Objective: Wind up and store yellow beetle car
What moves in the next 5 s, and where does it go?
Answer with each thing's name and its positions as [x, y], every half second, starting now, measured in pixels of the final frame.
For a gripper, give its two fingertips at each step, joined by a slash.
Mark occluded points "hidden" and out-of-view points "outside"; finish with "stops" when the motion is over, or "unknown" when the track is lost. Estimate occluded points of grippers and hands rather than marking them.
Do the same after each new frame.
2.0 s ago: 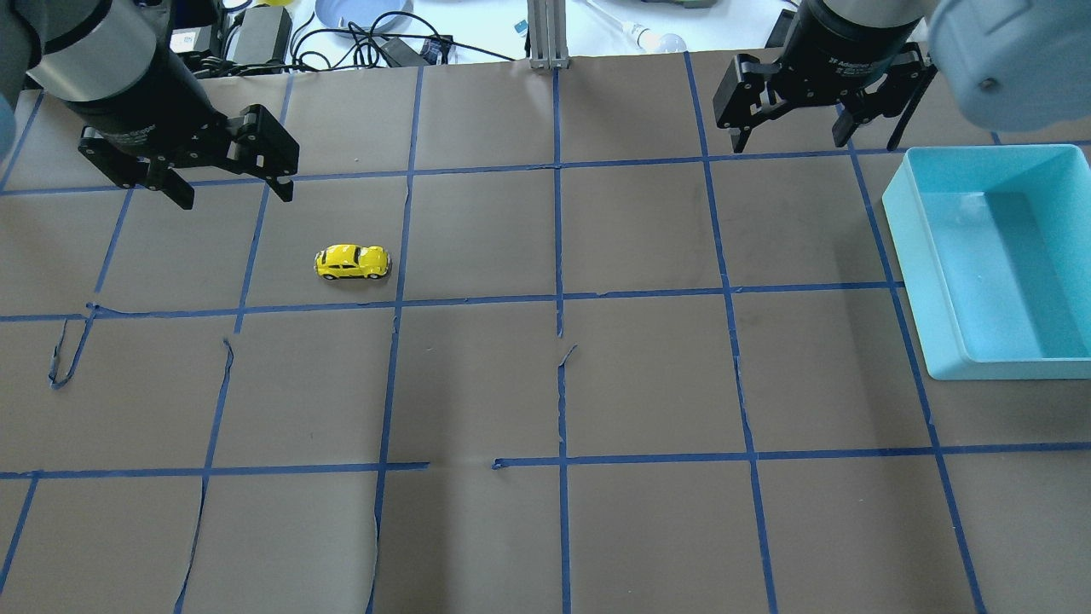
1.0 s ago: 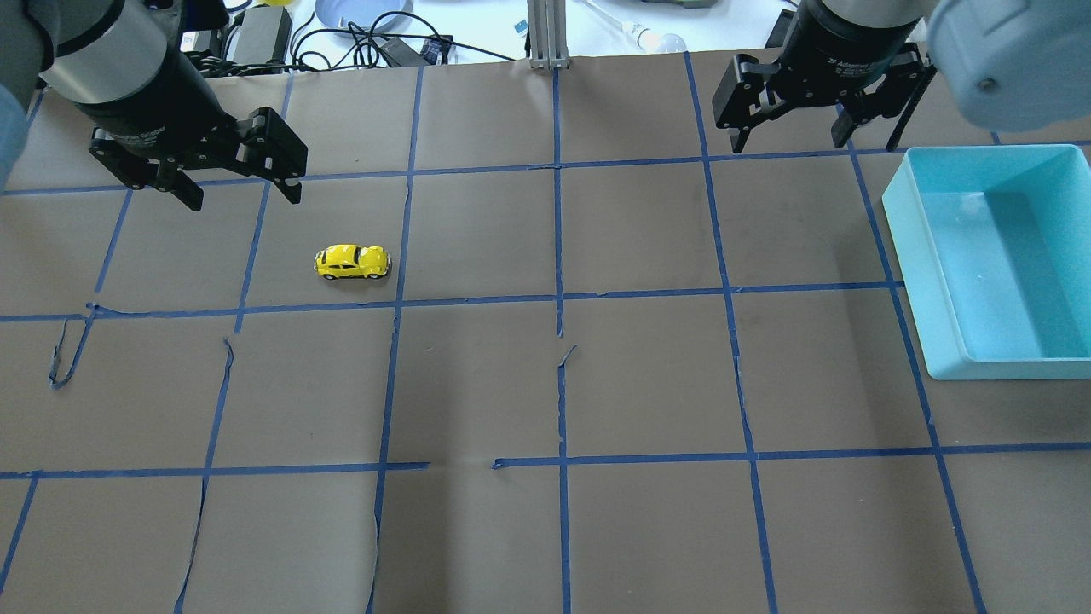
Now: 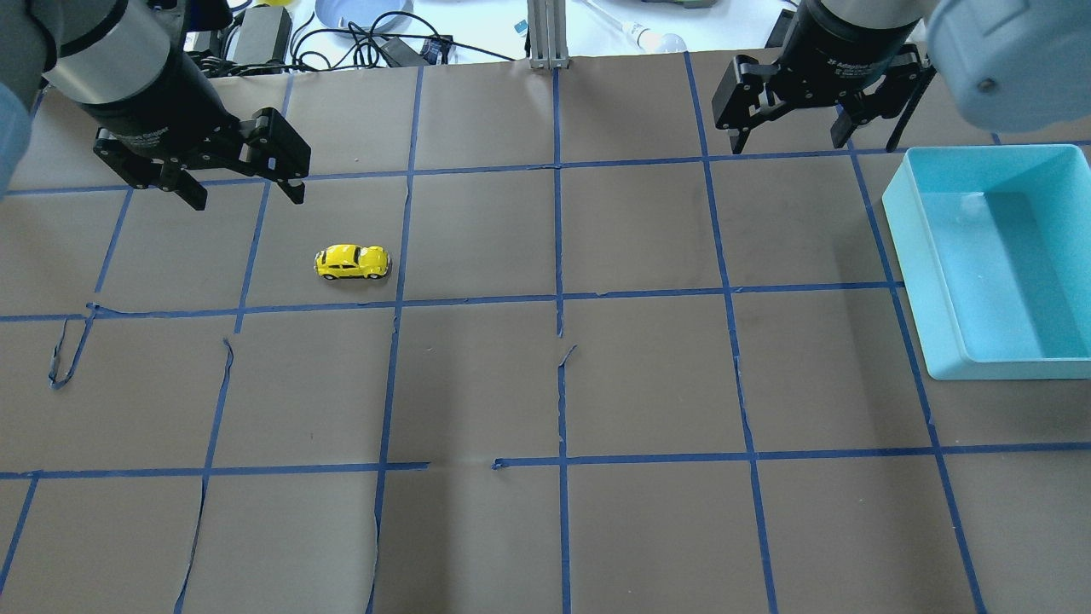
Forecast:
robot's left gripper: [203, 204]/[294, 197] [204, 202]/[294, 196] [205, 197]/[294, 194] [222, 179]/[294, 205] [275, 176]/[312, 222] [319, 179]/[326, 231] [343, 207]/[340, 255] [348, 220]/[342, 266] [341, 230]/[337, 276] [343, 238]/[341, 280] [344, 240]/[342, 278]

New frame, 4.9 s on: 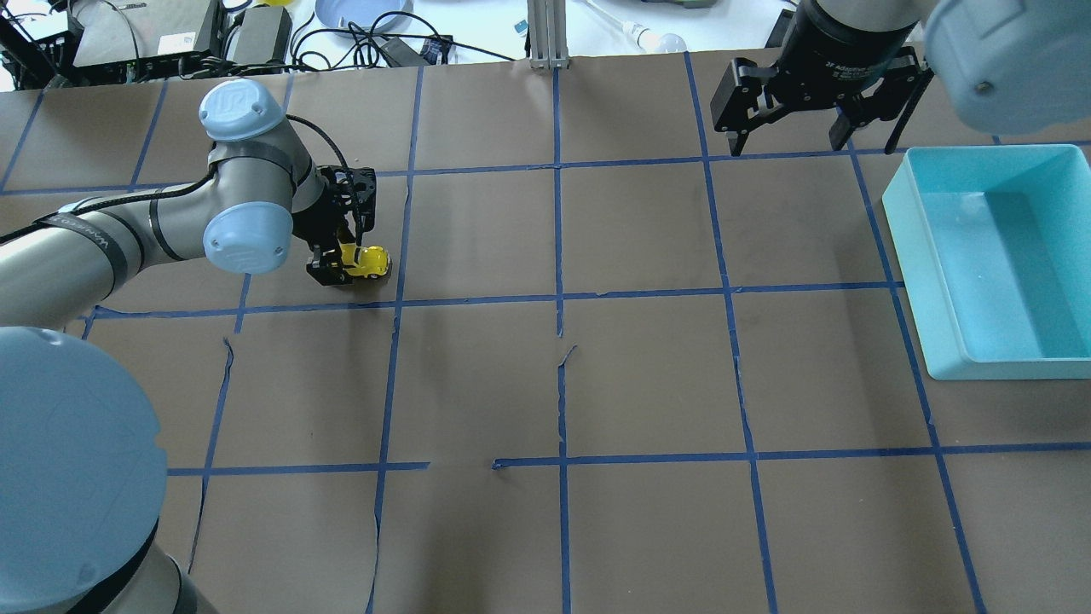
yellow beetle toy car: [353, 261] [348, 262] [344, 264] [329, 265] [293, 269] [277, 273] [371, 269] [513, 262] [725, 252] [851, 246] [849, 246]
robot's left gripper: [344, 240]/[342, 278] [345, 243]/[343, 276] [342, 247]/[340, 270] [320, 249]/[319, 272] [286, 254]/[283, 277] [260, 257]/[256, 280] [255, 242]/[247, 287] [270, 228]/[266, 274] [317, 203]/[329, 249] [319, 193]/[355, 232] [284, 193]/[350, 215]

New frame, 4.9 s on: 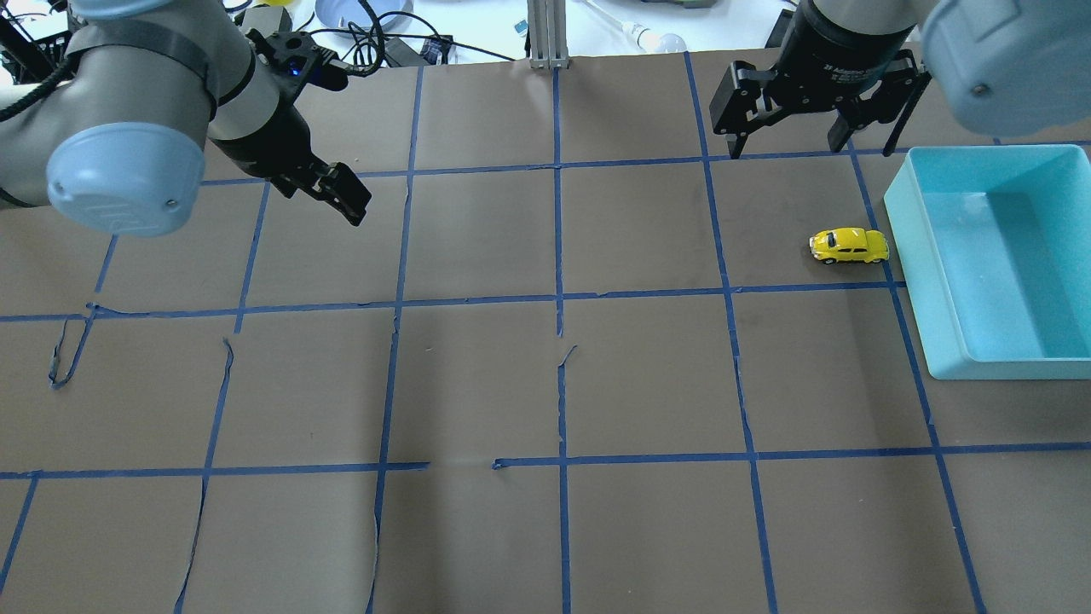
yellow beetle toy car: [849, 246] [849, 246] [849, 246] [849, 246] [849, 246] [849, 246] [849, 246] [849, 246] [849, 240] [847, 211] [846, 183]
robot's left gripper: [292, 193]/[353, 217] [238, 197]/[317, 211] [213, 191]/[301, 194] [208, 186]/[298, 189] stops
robot's right gripper: [736, 149]/[829, 144] [743, 149]/[835, 145] [788, 167]/[871, 169] [790, 216]/[860, 208] [817, 258]/[868, 228] [837, 261]/[862, 211] [842, 257]/[849, 201] [852, 264]/[854, 214] [844, 266]/[843, 224] [846, 250]/[846, 222] [839, 197]/[840, 168]

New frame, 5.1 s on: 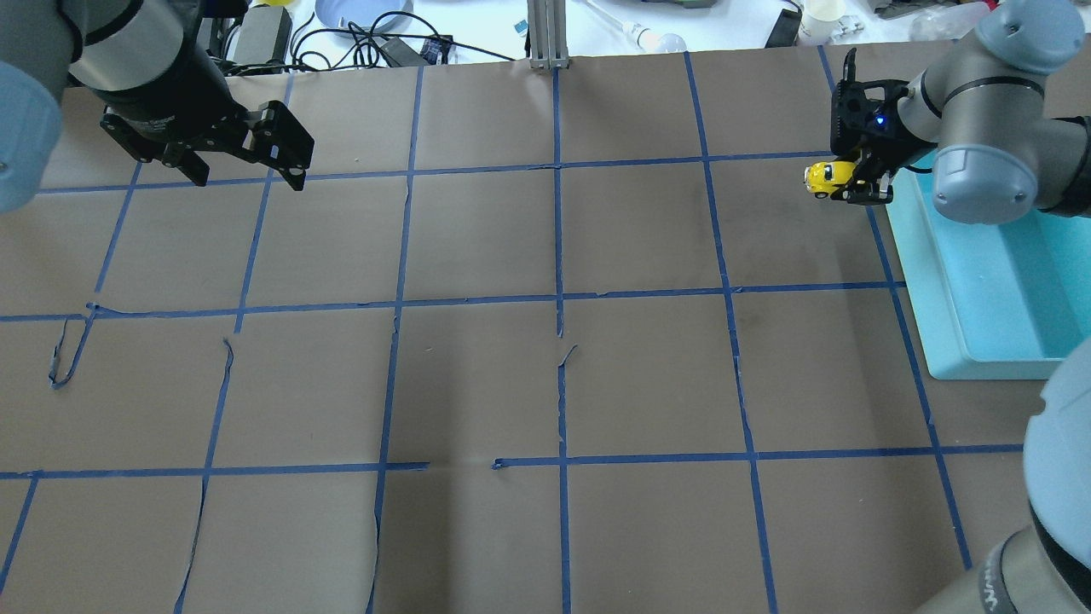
yellow beetle toy car: [846, 179] [904, 182] [963, 184] [1000, 199] [1001, 232] [1003, 265] [1003, 285] [997, 292] stops
robot's right gripper: [839, 192]/[840, 163] [870, 170]/[871, 140] [963, 181]/[961, 151] [1015, 216]/[1006, 186] [1017, 275]/[1008, 247] [1005, 290]/[996, 263] [1003, 297]/[994, 269] [1021, 297]/[1006, 245] [1055, 256]/[1049, 195] [1033, 176]/[1051, 113] [888, 147]/[946, 97]

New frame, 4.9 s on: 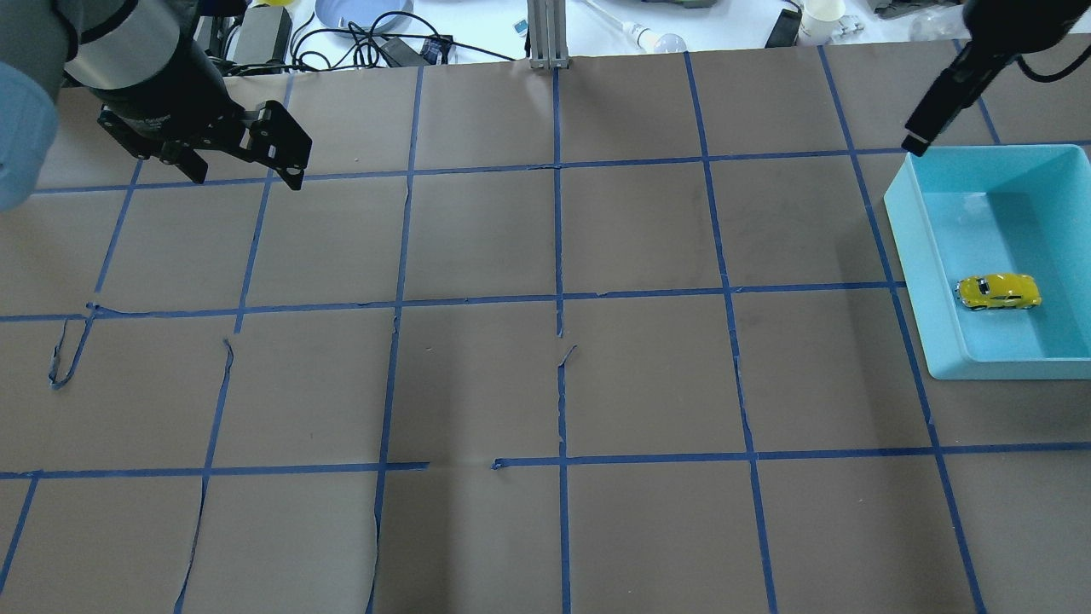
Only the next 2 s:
robot's right gripper: [916, 148]/[969, 95] [767, 154]/[846, 121] [731, 150]/[825, 142] [729, 159]/[825, 157] [727, 155]/[823, 154]

